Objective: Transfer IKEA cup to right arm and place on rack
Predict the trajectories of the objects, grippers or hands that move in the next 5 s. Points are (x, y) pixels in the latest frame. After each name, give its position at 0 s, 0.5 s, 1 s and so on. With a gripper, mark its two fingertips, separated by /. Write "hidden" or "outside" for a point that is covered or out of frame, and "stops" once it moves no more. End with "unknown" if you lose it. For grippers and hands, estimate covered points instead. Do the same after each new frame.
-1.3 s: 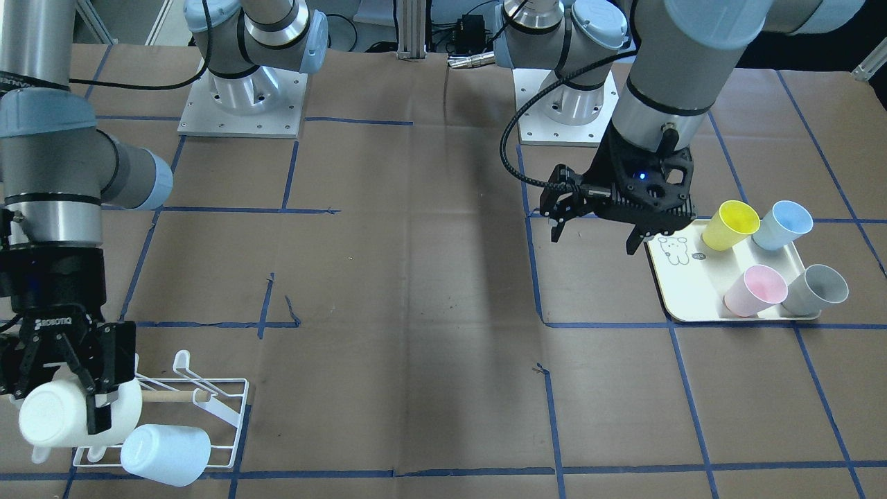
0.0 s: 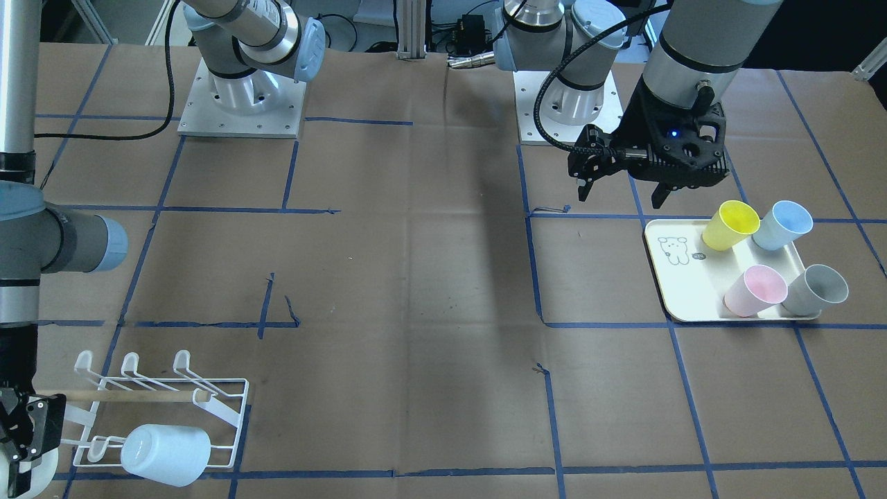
white cup: (24, 473) (40, 462) (56, 451) stops
robot's right gripper: (14, 496)/outside (39, 481)/outside (55, 472)/outside (33, 462)/outside (38, 426)/outside (135, 367)/(57, 374) (223, 274)/(154, 281) (238, 198)/(169, 196) (266, 151)/(198, 146) stops

